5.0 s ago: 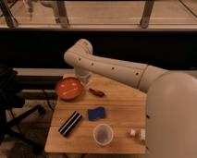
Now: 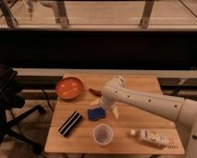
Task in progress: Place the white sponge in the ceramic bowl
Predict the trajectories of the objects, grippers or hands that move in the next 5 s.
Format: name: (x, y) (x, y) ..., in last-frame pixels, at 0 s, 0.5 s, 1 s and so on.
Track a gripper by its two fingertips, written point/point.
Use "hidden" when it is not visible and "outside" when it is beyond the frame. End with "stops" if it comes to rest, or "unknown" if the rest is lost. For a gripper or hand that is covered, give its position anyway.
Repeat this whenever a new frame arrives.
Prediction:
robot's right gripper: (114, 116)/(91, 106) (115, 118)/(93, 108) (116, 118)/(93, 109) (116, 118)/(94, 110) (116, 118)/(94, 110) stops

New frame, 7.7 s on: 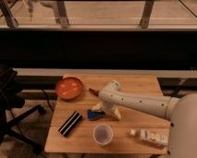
blue sponge: (96, 114) (96, 114) (96, 114) (97, 114) (98, 115) (99, 115) (100, 112) (96, 107) (84, 102) (73, 95) (64, 87)
robot's right gripper: (117, 117)/(95, 112) (117, 117)/(95, 112) (112, 116)/(99, 113) (107, 114)/(105, 114) (108, 115)/(104, 114) (107, 114)/(106, 113) (109, 109)/(105, 107) (105, 102)/(101, 100) (93, 98)/(90, 96) (77, 92)/(74, 90) (73, 84)/(69, 81)

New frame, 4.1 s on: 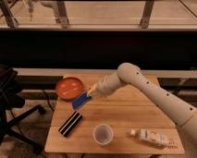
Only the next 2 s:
blue sponge: (82, 101) (71, 93) (63, 86) (60, 81) (60, 80)
robot's right gripper: (89, 97)/(86, 95) (76, 91)/(73, 89) (72, 84)/(67, 79) (72, 81)/(58, 71) (75, 78)/(59, 67)

